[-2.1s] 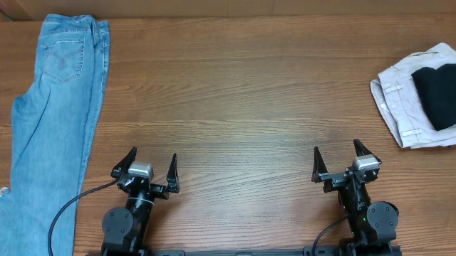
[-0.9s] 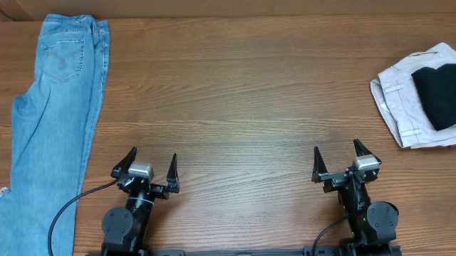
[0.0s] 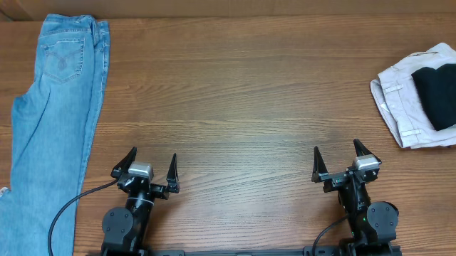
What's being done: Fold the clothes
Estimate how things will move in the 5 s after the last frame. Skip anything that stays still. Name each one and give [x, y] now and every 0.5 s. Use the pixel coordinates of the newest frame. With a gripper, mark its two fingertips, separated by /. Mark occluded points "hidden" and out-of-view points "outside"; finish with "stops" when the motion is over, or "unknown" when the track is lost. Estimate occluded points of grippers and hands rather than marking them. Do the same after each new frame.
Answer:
blue jeans: [54, 135] [54, 135] [54, 135] [54, 135] [54, 135] [54, 135] [54, 135] [54, 135] [55, 135] [94, 133] [149, 142]
robot's left gripper: [134, 148]/[172, 152] [135, 149]/[172, 153] [117, 144]/[159, 144] [132, 137]/[172, 139] [82, 110]/[113, 96] [92, 98]/[116, 88] [91, 98]/[112, 90] [97, 94]/[103, 92] [95, 97]/[96, 97] [137, 90]/[137, 90] [233, 135]/[233, 135]
robot's right gripper: [316, 148]/[354, 141] [316, 148]/[353, 142] [321, 134]/[359, 129] [310, 122]/[346, 122] [306, 126]/[341, 126] [306, 125]/[341, 126] [306, 125]/[341, 126] [306, 126]/[341, 126] [306, 125]/[341, 126] [308, 121]/[343, 121] [313, 119]/[350, 120]

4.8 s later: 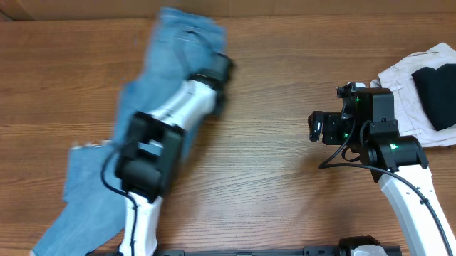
blue jeans: [140, 132] [160, 155] [173, 158] [175, 158] [175, 158] [176, 157] [189, 154] [224, 158] stops
robot's left gripper: [208, 105]/[208, 105] [237, 154]/[237, 154] [241, 139]/[243, 142] [237, 137]/[241, 142] [236, 134]/[242, 141] [236, 134]/[242, 141] [229, 136]/[229, 136] [192, 130]/[195, 132] [141, 135]/[148, 134] [112, 171]/[121, 166] [95, 200]/[110, 181]
robot's right gripper: [310, 120]/[345, 121] [315, 110]/[352, 112] [305, 99]/[339, 100] [306, 119]/[338, 115] [309, 121]/[342, 115] [298, 114]/[321, 110] [323, 91]/[330, 90] [377, 98]/[385, 100] [378, 97]/[392, 101] [376, 95]/[391, 101] [375, 95]/[390, 101]

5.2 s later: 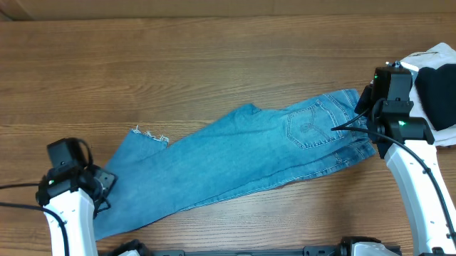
blue jeans: [224, 158] [224, 158] [224, 158] [224, 158] [212, 146] [209, 149] [209, 149] [209, 149] [210, 148] [214, 143] [214, 137]
robot's left gripper: [92, 205]/[105, 183] [97, 204]/[107, 182] [106, 184]/[106, 184] [107, 181]/[108, 181] [66, 111]/[66, 111] [70, 105]/[70, 105] [71, 105]/[71, 105] [71, 106]/[71, 106] [72, 107]/[72, 107] [51, 92]/[51, 92] [50, 99]/[50, 99]
robot's right gripper: [374, 95]/[390, 101] [374, 95]/[390, 100] [374, 95]/[390, 100] [373, 95]/[389, 100] [373, 94]/[389, 100] [345, 114]/[360, 118] [330, 130]/[347, 134] [328, 133]/[346, 138] [334, 134]/[335, 134] [368, 110]/[368, 110] [374, 96]/[375, 96]

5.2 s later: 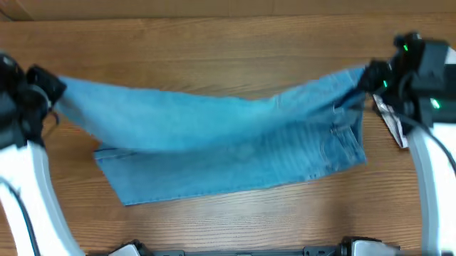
blue jeans: [214, 135] [222, 129] [222, 129] [222, 129] [222, 129] [215, 124] [207, 118] [203, 118] stops
robot's left gripper: [48, 75]/[50, 72] [91, 130]/[112, 104] [61, 152]/[87, 126] [62, 162]/[82, 136] [83, 143]/[83, 143] [36, 76]/[36, 76] [28, 75]/[28, 75] [31, 63]/[31, 63] [37, 91]/[57, 62] [78, 132]/[104, 107] [90, 155]/[116, 135]
robot's right gripper: [364, 62]/[369, 63] [330, 81]/[339, 85] [336, 92]/[344, 95] [337, 92]/[346, 95] [338, 92]/[347, 95] [338, 93]/[347, 96] [338, 93]/[347, 96] [338, 93]/[347, 96] [338, 94]/[347, 98] [336, 96]/[348, 100] [336, 97]/[348, 101]

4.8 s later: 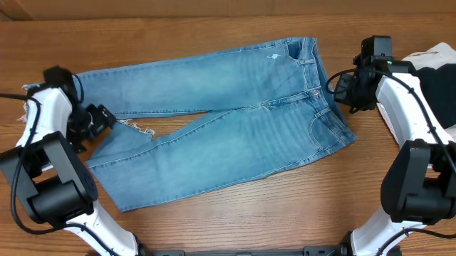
blue jeans: [202, 119] [202, 122] [201, 122] [199, 121] [199, 121] [199, 121] [194, 120] [176, 120] [171, 121] stops
robot's left gripper: [86, 149]/[111, 128] [106, 145]/[110, 141] [85, 163]/[85, 162] [49, 172]/[49, 171] [51, 181]/[56, 177] [90, 199]/[116, 174] [94, 179]/[94, 179] [36, 168]/[61, 144] [38, 170]/[65, 145] [72, 164]/[98, 142] [74, 163]/[100, 140]
robot's right gripper: [336, 97]/[348, 101] [336, 97]/[348, 101] [336, 97]/[348, 101] [336, 97]/[348, 101] [336, 97]/[348, 101] [336, 98]/[348, 101] [336, 98]/[348, 102] [336, 98]/[348, 102] [334, 100]/[347, 104] [307, 108]/[323, 112] [279, 96]/[298, 94]

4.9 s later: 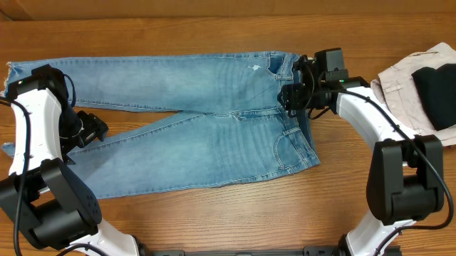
blue jeans: [170, 121] [171, 119] [196, 113] [222, 107] [225, 106] [220, 109] [211, 112] [211, 112] [211, 113] [202, 115] [188, 118]
robot's left gripper: [74, 163]/[100, 140] [74, 163]/[100, 141] [73, 163]/[101, 141] [69, 167]/[99, 144] [89, 171]/[112, 150] [101, 172]/[101, 172] [46, 154]/[77, 128] [56, 174]/[85, 149] [80, 171]/[88, 160] [55, 158]/[56, 157] [40, 168]/[68, 137]
robot's right gripper: [279, 99]/[298, 96] [291, 94]/[291, 94] [345, 78]/[356, 82] [359, 60]/[374, 66] [356, 71]/[372, 77] [355, 73]/[371, 79] [355, 75]/[371, 81] stops

